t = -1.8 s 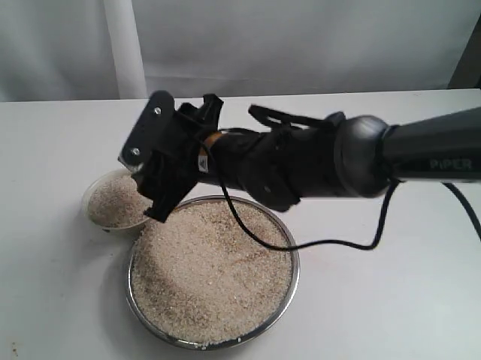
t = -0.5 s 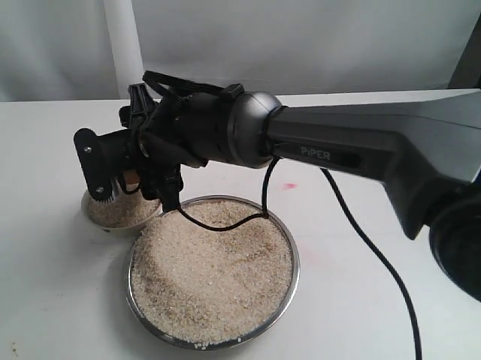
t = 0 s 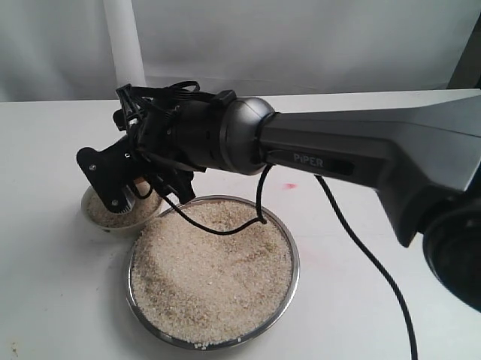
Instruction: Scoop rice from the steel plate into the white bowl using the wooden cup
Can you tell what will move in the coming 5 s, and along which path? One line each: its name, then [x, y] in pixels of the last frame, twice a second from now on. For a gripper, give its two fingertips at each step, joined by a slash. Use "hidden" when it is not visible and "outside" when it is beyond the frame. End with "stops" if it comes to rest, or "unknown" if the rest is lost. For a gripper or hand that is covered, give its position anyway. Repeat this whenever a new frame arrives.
wooden cup: [134, 162] hidden hidden [125, 151] [112, 134] [100, 116] [272, 66] [373, 68] [373, 107] [373, 148] [377, 188]
robot's right gripper: [162, 169]/[136, 125] [160, 162]/[128, 122] [155, 154]/[117, 117] [158, 143]/[115, 110] [148, 165]/[114, 124] [100, 157]/[111, 98] [262, 96]/[311, 37] [336, 90]/[394, 58] [329, 125]/[381, 104] [352, 149]/[405, 138] [350, 195]/[399, 184]

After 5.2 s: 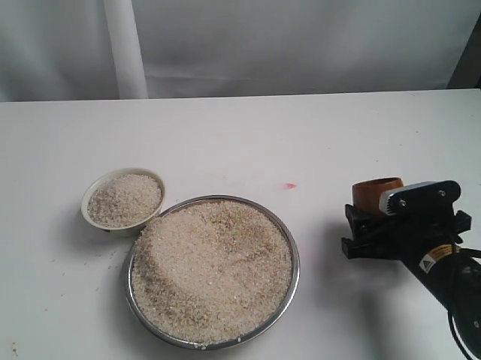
wooden cup: [379, 204] [377, 211] [377, 211] [377, 216] [378, 218] [385, 224] [387, 229] stops
robot's right gripper: [349, 209]/[397, 198] [349, 216]/[396, 203] [349, 217]/[396, 204] [349, 222]/[396, 209] [347, 222]/[398, 209] [346, 223]/[400, 207] [353, 226]/[409, 209] [390, 124]/[444, 120] outside outside outside

